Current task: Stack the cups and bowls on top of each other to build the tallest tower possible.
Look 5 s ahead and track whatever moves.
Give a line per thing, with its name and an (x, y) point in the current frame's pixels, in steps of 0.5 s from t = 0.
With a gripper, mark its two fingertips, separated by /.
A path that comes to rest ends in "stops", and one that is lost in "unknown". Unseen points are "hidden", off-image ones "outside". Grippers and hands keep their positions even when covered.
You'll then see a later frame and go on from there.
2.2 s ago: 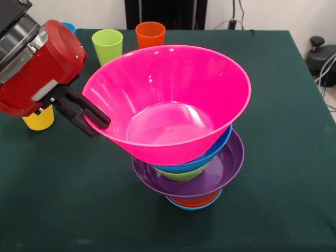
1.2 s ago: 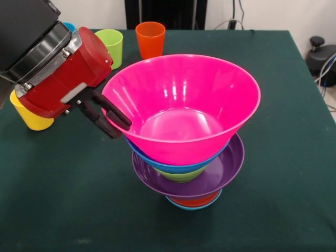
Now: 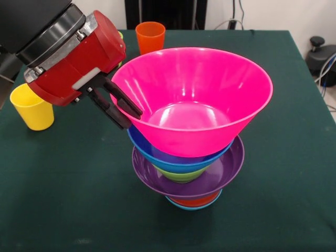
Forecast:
large pink bowl: (191, 100) (190, 101) (176, 107) stops
robot gripper: (128, 125)/(140, 115) (126, 127)/(138, 116) (112, 135)/(147, 110) (113, 134)/(147, 109) (113, 127)/(149, 101) (114, 109)/(154, 79) (112, 83)/(156, 50) (70, 57)/(106, 27) (0, 39)/(11, 16) (0, 49)/(15, 39) (6, 74)/(33, 69)

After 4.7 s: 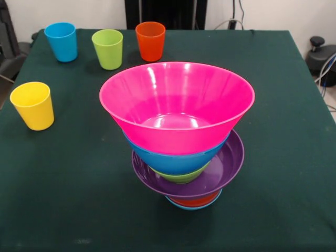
robot gripper: (0, 64)/(14, 58) (10, 80)/(47, 76) (13, 94)/(59, 91) (0, 101)/(26, 99) (0, 104)/(26, 104) (7, 103)/(45, 104) (25, 94)/(66, 96) (40, 86)/(80, 88) (41, 85)/(80, 87) (42, 93)/(78, 95) (43, 102)/(78, 103)

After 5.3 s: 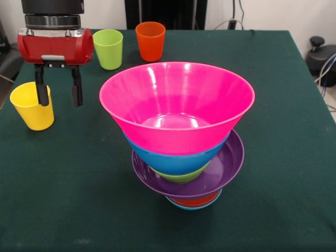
robot gripper: (44, 105)/(78, 106) (40, 102)/(75, 103) (36, 100)/(70, 101) (41, 100)/(74, 101) (37, 98)/(68, 99) (27, 93)/(57, 94) (27, 92)/(57, 94) (36, 97)/(66, 98) (50, 106)/(79, 106) (63, 115)/(91, 115) (54, 110)/(84, 110)

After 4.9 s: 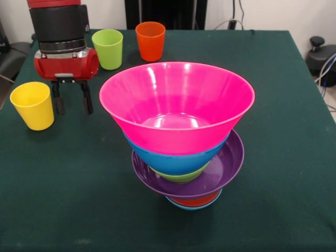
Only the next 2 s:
robot gripper: (61, 114)/(89, 114) (29, 96)/(61, 97) (18, 85)/(50, 87) (29, 84)/(60, 86) (36, 81)/(65, 82)

